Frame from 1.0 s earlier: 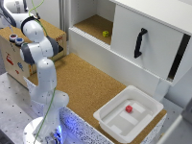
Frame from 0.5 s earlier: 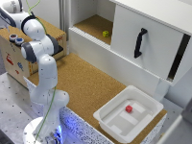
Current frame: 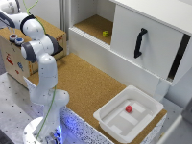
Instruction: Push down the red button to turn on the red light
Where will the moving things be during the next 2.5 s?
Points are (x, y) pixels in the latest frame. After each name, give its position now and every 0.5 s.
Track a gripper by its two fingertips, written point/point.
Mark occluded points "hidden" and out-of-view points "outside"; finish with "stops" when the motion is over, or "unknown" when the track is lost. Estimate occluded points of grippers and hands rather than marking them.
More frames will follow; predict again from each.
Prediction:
gripper: (14, 27)/(11, 28) (12, 29)/(12, 29) (14, 31)/(14, 31) (13, 30)/(13, 30) (12, 23)/(12, 23) (18, 22)/(12, 23)

